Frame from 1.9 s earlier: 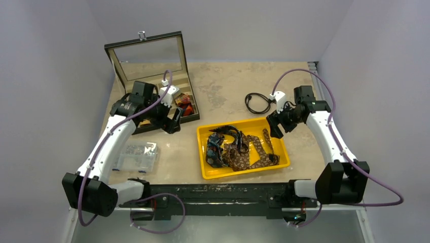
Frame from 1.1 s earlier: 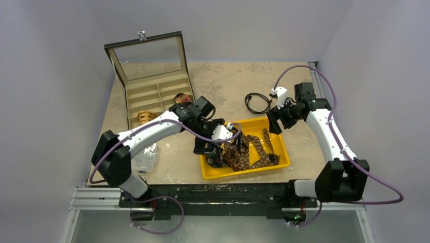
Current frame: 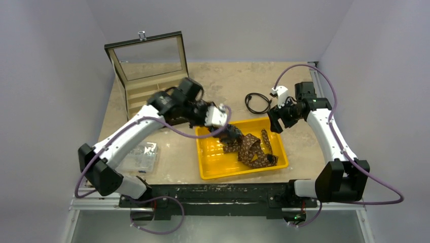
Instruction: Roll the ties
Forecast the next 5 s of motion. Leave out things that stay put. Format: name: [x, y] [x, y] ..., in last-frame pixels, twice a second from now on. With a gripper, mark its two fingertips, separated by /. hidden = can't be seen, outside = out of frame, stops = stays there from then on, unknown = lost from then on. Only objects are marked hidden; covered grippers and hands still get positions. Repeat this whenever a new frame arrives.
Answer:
dark floral tie: [225, 132] [183, 84] [162, 79] [163, 91] [172, 89] [201, 108] [234, 115] [236, 133] [230, 144] [236, 147] [243, 154]
yellow plastic bin: [242, 148] [242, 148] [242, 148] [244, 141] [252, 120] [258, 101] [262, 88] stops
brown patterned tie: [252, 150] [253, 150] [253, 150] [255, 143] [265, 123] [269, 104] [271, 90] stops
coiled black cable: [258, 103] [258, 103] [258, 103] [258, 102] [259, 93] [260, 78] [261, 67] stops
robot's left gripper: [210, 125]/[210, 125] [162, 56]/[162, 56] [133, 56]/[133, 56] [136, 64]/[136, 64] [140, 62]/[140, 62] [179, 82]/[179, 82] [240, 86]/[240, 86] [178, 128]/[186, 145] [198, 129]/[200, 141] [203, 111]/[206, 129] [226, 121]/[224, 136]
robot's right gripper: [271, 129]/[282, 122] [257, 134]/[264, 122] [237, 178]/[231, 162] [235, 169]/[235, 163] [262, 145]/[264, 138] [263, 110]/[269, 99] [266, 100]/[280, 90] [275, 113]/[287, 105] [261, 130]/[268, 123] [267, 133]/[271, 130] [282, 148]/[287, 145]

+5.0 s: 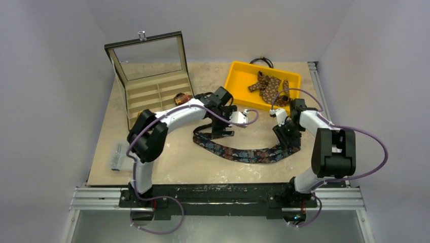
dark floral tie: [243, 154] [246, 152] [244, 139] [248, 148] [250, 152] [249, 152] [249, 152] [249, 152] [252, 151] stops
robot's left gripper: [225, 121]/[223, 136] [216, 125]/[216, 125] [169, 124]/[175, 128] [177, 133]/[182, 150] [187, 163]/[184, 182] [182, 151]/[184, 158] [203, 141]/[203, 160] [212, 144]/[214, 161] [213, 149]/[214, 154] [222, 138]/[224, 156] [237, 144]/[237, 163]
robot's right gripper: [282, 148]/[287, 145] [288, 148]/[294, 146] [300, 142]/[305, 140] [301, 137]/[307, 134] [302, 136]/[309, 132] [306, 137]/[313, 134] [315, 138]/[319, 137] [314, 138]/[314, 138] [320, 142]/[320, 142] stops

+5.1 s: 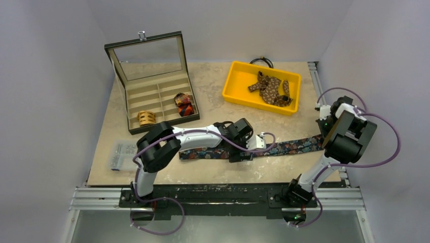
robot's left gripper: [237, 142]/[239, 160] [237, 147]/[237, 152] [233, 142]/[234, 158] [223, 141]/[224, 156] [221, 144]/[221, 150] [220, 146]/[220, 153] [214, 119]/[219, 135] [191, 105]/[204, 118] [185, 115]/[199, 126] stops
robot's right gripper: [322, 143]/[322, 143] [323, 143]/[323, 143] [323, 143]/[323, 143] [323, 143]/[323, 143] [323, 143]/[323, 143] [323, 143]/[323, 143] [328, 143]/[328, 143] [327, 128]/[332, 128] [302, 129]/[308, 127] [322, 133]/[330, 132] [320, 139]/[323, 139]

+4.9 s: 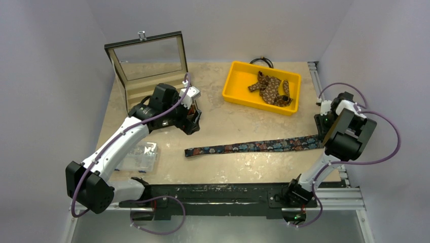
dark floral tie: [258, 146] [261, 146] [267, 146] [269, 146] [269, 146] [269, 146] [269, 146] [270, 145] [272, 145] [275, 144] [276, 144]
robot's left gripper: [185, 117]/[199, 128] [183, 117]/[198, 128] [185, 118]/[198, 130] [195, 128]/[203, 140] [213, 146]/[214, 158] [206, 150]/[206, 152] [209, 146]/[211, 158] [209, 151]/[210, 156] [204, 148]/[205, 156] [209, 130]/[215, 143] [202, 126]/[211, 140]
robot's right gripper: [319, 139]/[325, 138] [324, 139]/[324, 139] [332, 133]/[337, 132] [317, 123]/[321, 122] [314, 136]/[315, 136] [314, 138]/[314, 138] [315, 141]/[315, 141] [316, 145]/[316, 145] [320, 144]/[320, 144] [330, 140]/[330, 140] [325, 120]/[333, 119]

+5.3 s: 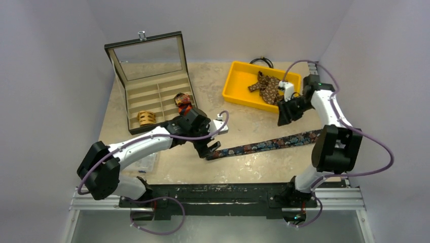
robot's left gripper: [207, 140]/[213, 154] [219, 147]/[221, 159] [216, 137]/[218, 143] [206, 122]/[215, 136] [196, 133]/[210, 137] [196, 138]/[204, 137] [202, 138]/[207, 138] [213, 134]/[214, 134] [219, 134]/[220, 134] [221, 136]/[222, 136] [219, 136]/[224, 136]
robot's right gripper: [279, 124]/[284, 122] [267, 139]/[270, 138] [269, 120]/[271, 119] [268, 93]/[283, 88] [247, 103]/[258, 98] [230, 134]/[230, 134] [228, 139]/[228, 139] stops

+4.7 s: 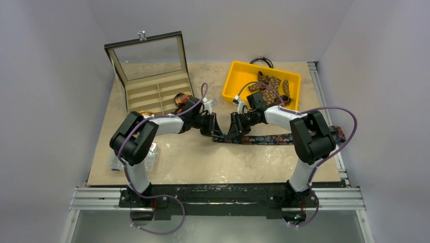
robot's left gripper: [222, 136]/[223, 136] [215, 125]/[222, 133] [219, 138]/[222, 154] [227, 140]/[228, 151] [228, 142]/[228, 147] [216, 140]/[218, 149] [222, 142]/[223, 146] [230, 142]/[230, 146] stops
robot's right gripper: [227, 138]/[229, 138] [229, 142]/[229, 142] [230, 143]/[230, 143] [229, 144]/[230, 144] [230, 144]/[230, 144] [231, 145]/[231, 145] [231, 145]/[231, 145] [231, 145]/[231, 145] [236, 139]/[238, 139] [231, 141]/[234, 141] [230, 140]/[232, 141]

